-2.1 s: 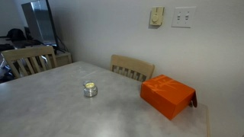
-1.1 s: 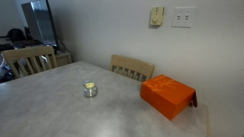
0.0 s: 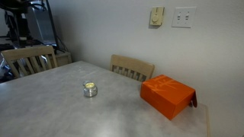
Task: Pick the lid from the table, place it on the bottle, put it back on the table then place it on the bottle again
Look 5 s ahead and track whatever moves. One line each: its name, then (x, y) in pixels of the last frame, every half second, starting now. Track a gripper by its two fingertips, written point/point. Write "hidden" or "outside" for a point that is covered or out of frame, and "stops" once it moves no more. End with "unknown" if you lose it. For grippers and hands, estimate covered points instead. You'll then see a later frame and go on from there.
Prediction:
gripper: (25, 45)/(16, 38) (33, 51)/(25, 44) (34, 56)/(27, 50) (51, 69)/(46, 63) (53, 74)/(50, 68) (59, 76)/(59, 71) (68, 79)/(68, 72) (70, 81)/(69, 75) (77, 83)/(72, 78) (79, 83)/(73, 78) (86, 85)/(79, 81)

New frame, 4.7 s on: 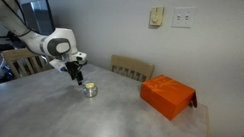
round silver lid: (87, 83) (87, 83) (87, 83) (88, 83) (89, 83) (90, 80) (91, 75) (87, 76) (82, 86) (87, 89) (91, 86)
small glass candle jar: (90, 90) (90, 90) (90, 90) (90, 90) (90, 90) (90, 90) (90, 90) (90, 90) (90, 90) (96, 90) (96, 90)
gripper: (80, 84)/(74, 79) (89, 84)/(81, 80) (93, 83)/(86, 79) (93, 85)/(86, 81) (92, 85)/(86, 82) (93, 83)/(88, 80) (96, 73)/(90, 71) (91, 76)/(86, 74) (84, 87)/(80, 84) (90, 90)/(87, 86) (92, 87)/(89, 83)

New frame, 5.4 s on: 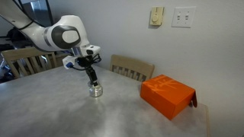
round silver lid: (93, 84) (96, 78) (95, 79) (94, 82) (96, 84) (96, 84) stops
gripper: (96, 85)/(92, 81) (99, 79)/(95, 75) (97, 80)/(93, 76) (96, 84)/(92, 80) (97, 85)/(94, 81) (98, 85)/(95, 81) (99, 86)/(95, 82) stops

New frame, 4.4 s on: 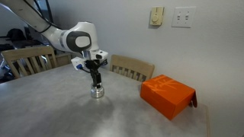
gripper: (98, 87)/(95, 83) (99, 88)/(96, 83) (99, 88)/(96, 83) (98, 88)/(95, 84) (95, 88)/(93, 83) (96, 87)/(93, 82) (99, 83)/(95, 77) (98, 73)/(94, 68) (94, 72)/(89, 67) (89, 81)/(85, 75) (91, 88)/(87, 82)

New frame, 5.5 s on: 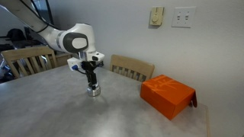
round silver lid: (93, 85) (94, 81) (95, 77) (95, 69) (87, 60) (82, 61) (78, 73) (78, 79) stops
gripper: (94, 88)/(90, 82) (95, 88)/(92, 84) (96, 86)/(93, 82) (97, 71)/(93, 69) (90, 62)/(85, 59) (84, 62)/(80, 60) (79, 74)/(75, 72) (81, 81)/(77, 78) (81, 81)/(76, 79) (82, 82)/(77, 78) (86, 73)/(80, 70)

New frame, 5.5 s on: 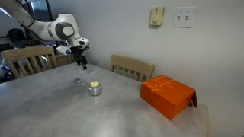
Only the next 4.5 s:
gripper: (86, 68)/(80, 65) (85, 69)/(79, 66) (82, 73)/(76, 70) (83, 78)/(76, 75) (80, 79)/(73, 77) (78, 81)/(71, 78) (78, 81)/(72, 78) (81, 81)/(76, 78) (83, 82)/(78, 78) (83, 81)/(78, 77)

